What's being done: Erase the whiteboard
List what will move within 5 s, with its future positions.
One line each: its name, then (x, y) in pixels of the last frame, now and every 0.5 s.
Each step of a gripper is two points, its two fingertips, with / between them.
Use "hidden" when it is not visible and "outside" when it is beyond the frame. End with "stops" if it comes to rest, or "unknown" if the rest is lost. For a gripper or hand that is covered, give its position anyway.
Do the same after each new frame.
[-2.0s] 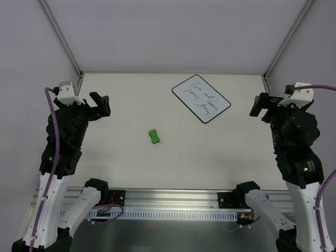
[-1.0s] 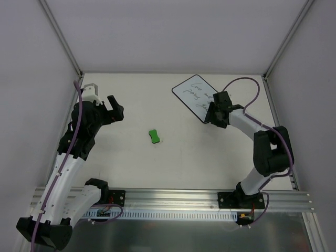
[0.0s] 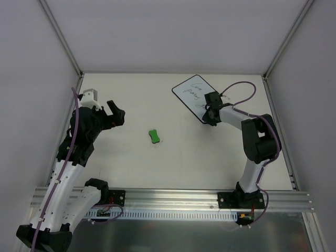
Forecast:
black-framed whiteboard: (202, 99) (198, 111) (198, 117) (198, 117) (198, 117) (195, 119) (185, 128) (183, 133) stops
green bone-shaped eraser: (154, 137) (154, 137) (154, 137) (154, 137) (154, 137) (153, 137) (151, 136) (147, 135) stops
robot's left gripper: (105, 114)/(124, 111) (108, 118)/(126, 114) (112, 121)/(129, 117) (114, 122)/(131, 117) (114, 121)/(131, 117) (115, 121)/(132, 118) (117, 123)/(134, 119) (129, 127)/(145, 125) (130, 120)/(147, 119) (128, 120)/(146, 120) (127, 123)/(144, 123)
robot's right gripper: (206, 121)/(208, 122) (195, 134)/(195, 135) (176, 151)/(180, 150) (208, 115)/(213, 115) (213, 115)/(218, 116) (215, 119)/(216, 119) (201, 139)/(201, 139) (203, 150)/(204, 150) (204, 129)/(209, 131) (194, 110)/(204, 112) (191, 113)/(202, 113)

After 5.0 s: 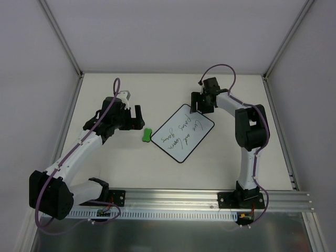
black-framed whiteboard: (182, 133) (175, 139) (172, 141) (172, 141) (172, 141) (172, 141) (172, 141) (172, 141) (172, 141) (169, 139) (167, 138)
green bone-shaped eraser: (147, 135) (139, 129) (137, 127) (137, 127) (136, 127) (136, 127) (136, 127) (143, 125) (150, 137) (149, 134) (153, 132)
robot's left gripper: (127, 123)/(144, 123) (127, 125)/(144, 125) (127, 121)/(143, 122) (131, 122)/(143, 124) (134, 124)/(140, 125) (133, 125)/(140, 126) (136, 125)/(139, 126) (140, 120)/(143, 120) (149, 135)/(152, 136) (145, 133)/(148, 133) (158, 131)/(161, 132)
robot's right gripper: (191, 112)/(202, 113) (194, 128)/(201, 128) (194, 134)/(202, 134) (196, 136)/(204, 137) (197, 136)/(204, 137) (196, 136)/(204, 137) (196, 136)/(203, 137) (195, 136)/(203, 137) (197, 136)/(202, 137) (197, 137)/(197, 137) (196, 137)/(196, 137)

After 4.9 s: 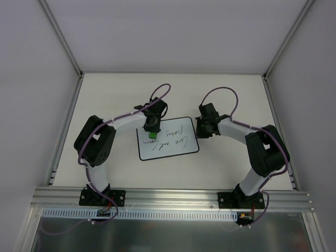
green bone-shaped eraser: (153, 132) (152, 130) (138, 127) (147, 138) (147, 140) (140, 140) (161, 147) (153, 140) (158, 131) (167, 138) (158, 140)
robot's left gripper: (153, 131)/(156, 132) (155, 130)/(158, 130) (137, 127)/(140, 126) (146, 138)/(150, 137) (152, 141)/(155, 141) (137, 140)/(140, 139) (161, 147)/(164, 147) (152, 139)/(155, 139) (155, 129)/(158, 130) (165, 136)/(168, 137) (153, 139)/(156, 140)

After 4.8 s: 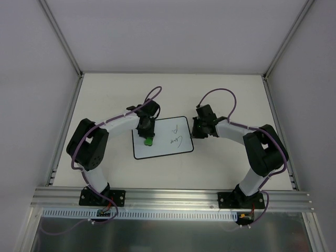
black-framed whiteboard: (162, 138) (163, 138) (165, 138) (168, 138) (168, 138) (168, 138) (168, 138) (168, 138) (168, 136) (168, 133) (169, 133)
green bone-shaped eraser: (149, 139) (168, 141) (178, 142) (180, 142) (180, 142) (180, 142) (181, 142) (181, 142) (182, 136) (183, 126) (179, 122)
robot's left gripper: (149, 138)/(152, 138) (170, 139)/(173, 140) (169, 137)/(181, 140) (141, 117)/(159, 117) (123, 135)/(140, 132) (125, 136)/(140, 133) (131, 137)/(141, 135) (135, 140)/(139, 139) (139, 140)/(139, 140) stops
robot's right gripper: (192, 137)/(192, 137) (192, 137)/(192, 137) (195, 139)/(197, 139) (191, 136)/(203, 136) (175, 137)/(188, 138) (176, 141)/(185, 143) (179, 140)/(184, 141) (179, 140)/(184, 141) (180, 139)/(184, 140) (187, 126)/(191, 127) (172, 124)/(176, 124)

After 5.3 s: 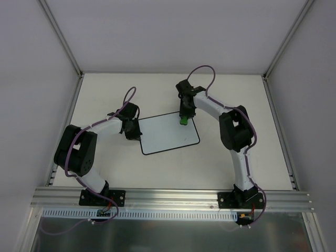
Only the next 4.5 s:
green bone-shaped eraser: (184, 119) (177, 130) (194, 136) (215, 134) (237, 130) stops
robot's left gripper: (140, 139)/(140, 139) (140, 139)/(140, 139) (140, 139)/(140, 139) (140, 139)/(141, 139) (140, 139)/(140, 139) (137, 136)/(144, 134) (121, 104)/(140, 101) (64, 77)/(92, 75) (42, 82)/(74, 78) (41, 83)/(73, 79)
robot's right gripper: (184, 118)/(187, 118) (176, 129)/(180, 129) (192, 136)/(196, 136) (213, 128)/(217, 128) (238, 128)/(242, 130) (233, 126)/(244, 133) (248, 103)/(267, 111) (273, 87)/(301, 92) (275, 90)/(305, 93) (275, 90)/(306, 92)

